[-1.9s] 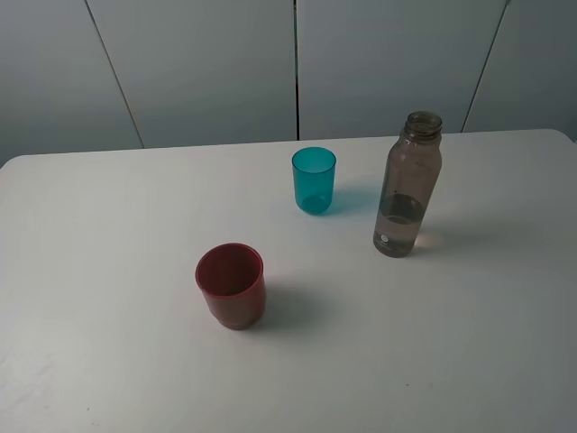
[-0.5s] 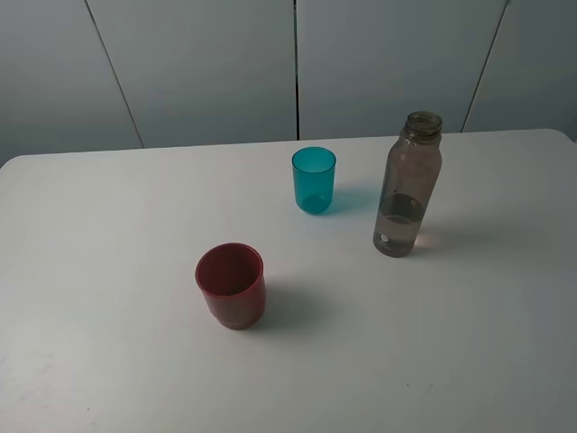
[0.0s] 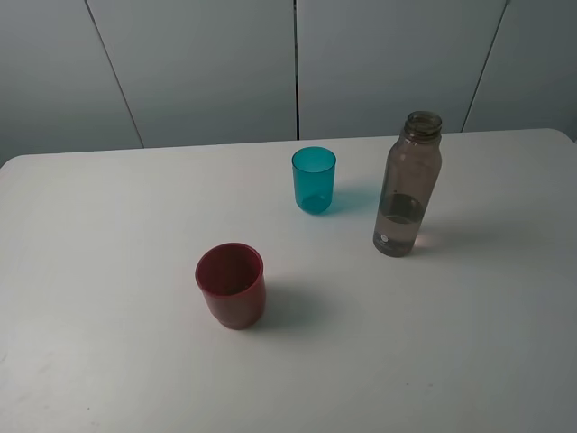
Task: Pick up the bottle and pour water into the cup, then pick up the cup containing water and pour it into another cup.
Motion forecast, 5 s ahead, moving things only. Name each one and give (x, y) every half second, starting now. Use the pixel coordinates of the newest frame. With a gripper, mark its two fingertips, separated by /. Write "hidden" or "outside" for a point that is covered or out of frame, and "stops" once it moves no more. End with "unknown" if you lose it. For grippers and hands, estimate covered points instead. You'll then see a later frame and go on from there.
black robot gripper: outside outside (455, 175)/(540, 161) (446, 190)/(527, 177) (423, 189)/(498, 174) (396, 204)/(465, 189) (375, 183)/(439, 168) (365, 182)/(427, 166) (366, 181)/(422, 166) (368, 179)/(416, 166) (366, 172)/(409, 159)

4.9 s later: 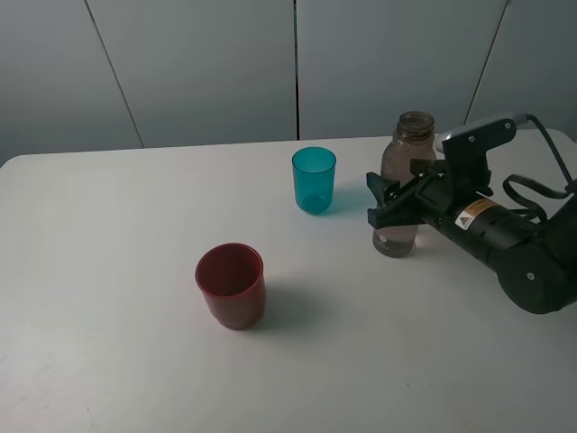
smoky transparent bottle: (404, 186) (394, 150) (384, 134) (379, 125) (382, 121) (387, 109) (389, 97) (389, 89) (389, 82) (389, 75) (385, 70)
black robot gripper: (369, 178)/(412, 166) (358, 153)/(398, 136) (355, 144)/(391, 121) (355, 140)/(385, 111) (364, 140)/(384, 106) (374, 133)/(383, 97) (378, 124)/(382, 88) (379, 116)/(380, 82) (378, 109)/(379, 75) (378, 101)/(379, 69) (376, 95)/(374, 65)

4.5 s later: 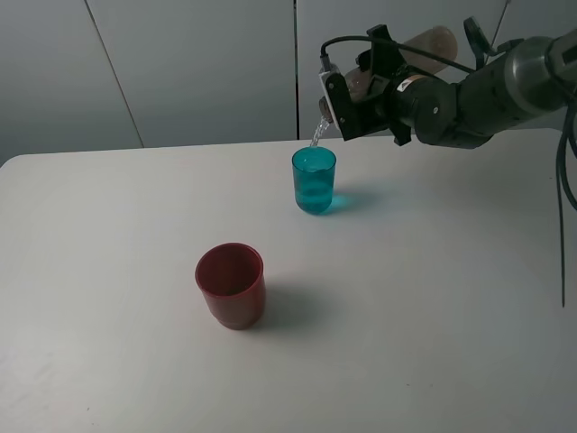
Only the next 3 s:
smoky transparent bottle: (389, 75) (385, 70) (380, 65) (375, 60) (374, 66) (375, 76) (377, 86)
black robot gripper: (378, 101)/(379, 69) (376, 95)/(373, 64) (374, 89)/(368, 60) (372, 83)/(363, 56) (371, 90)/(363, 60) (369, 100)/(367, 67) (368, 111)/(371, 74)

